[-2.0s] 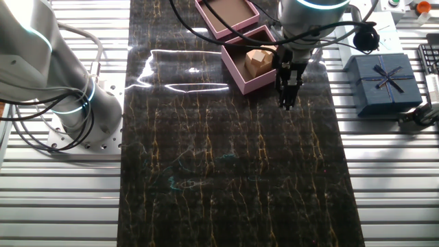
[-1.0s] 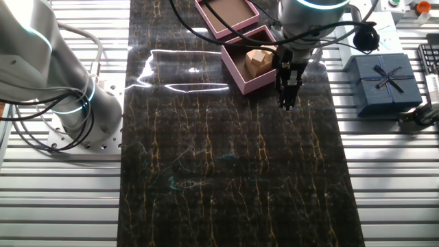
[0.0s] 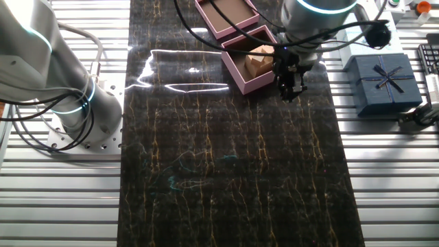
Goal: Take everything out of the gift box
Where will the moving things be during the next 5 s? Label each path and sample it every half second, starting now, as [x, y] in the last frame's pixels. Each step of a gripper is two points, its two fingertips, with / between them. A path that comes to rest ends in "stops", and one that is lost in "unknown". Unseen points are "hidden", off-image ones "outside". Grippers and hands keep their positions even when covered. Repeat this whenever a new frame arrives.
gripper: [277, 82]/[282, 99] [279, 90]/[279, 90] [279, 90]/[279, 90] [279, 90]/[279, 90] [280, 90]/[280, 90] [278, 90]/[278, 90] [279, 90]/[279, 90] [278, 80]/[278, 80] [273, 64]/[273, 64] [266, 46]/[270, 55] [261, 48]/[267, 59]

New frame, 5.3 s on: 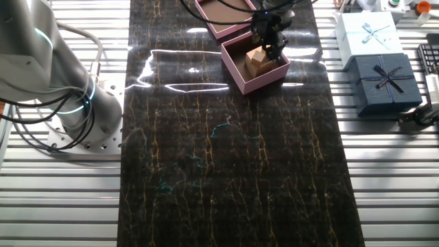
small wooden cube: [259, 58] [257, 58] [257, 57] [257, 55] [258, 55] [263, 67] [268, 83] [268, 89] [268, 90] [270, 95] [273, 99]
gripper: [256, 46]/[266, 61] [253, 49]/[264, 62] [254, 52]/[262, 62] [256, 52]/[261, 58] [258, 50]/[262, 57] [265, 64]/[270, 71] [269, 81]/[274, 88] [268, 85]/[273, 91] [267, 86]/[272, 93] [267, 87]/[273, 93] [265, 84]/[276, 95]

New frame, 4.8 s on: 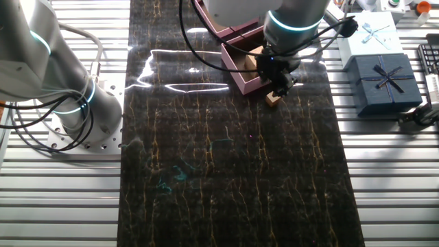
small wooden cube: hidden hidden [269, 51] [269, 51] [269, 52] [268, 53] [270, 55] [273, 59] [276, 71] [280, 81] [287, 83]
gripper: [266, 86]/[273, 94] [269, 71]/[278, 82] [274, 46]/[286, 62] [273, 41]/[284, 56] [266, 45]/[277, 60] [265, 46]/[275, 61] [267, 49]/[274, 58] [272, 55]/[277, 62] [280, 73]/[286, 80] [278, 79]/[284, 85] [275, 76]/[285, 85]

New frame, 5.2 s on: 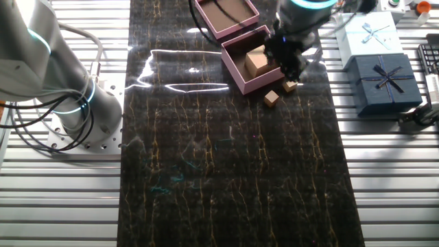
large wooden cube: [260, 62] [260, 62] [260, 62] [260, 62] [260, 62] [259, 62] [259, 60] [262, 57] [272, 63] [279, 79] [279, 91]
gripper: [271, 63]/[283, 76] [261, 44]/[277, 65] [258, 45]/[274, 65] [254, 47]/[269, 66] [252, 49]/[267, 68] [252, 51]/[265, 69] [255, 53]/[265, 67] [260, 44]/[270, 59] [270, 54]/[283, 69] [279, 77]/[293, 93] [274, 84]/[288, 99]

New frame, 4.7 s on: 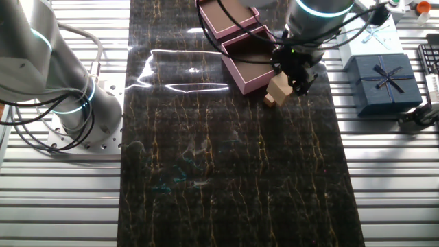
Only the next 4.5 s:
gripper: [277, 80]/[291, 95] [273, 84]/[288, 98] [273, 79]/[293, 98] [275, 58]/[295, 79] [276, 34]/[285, 48] [275, 18]/[275, 19] stops

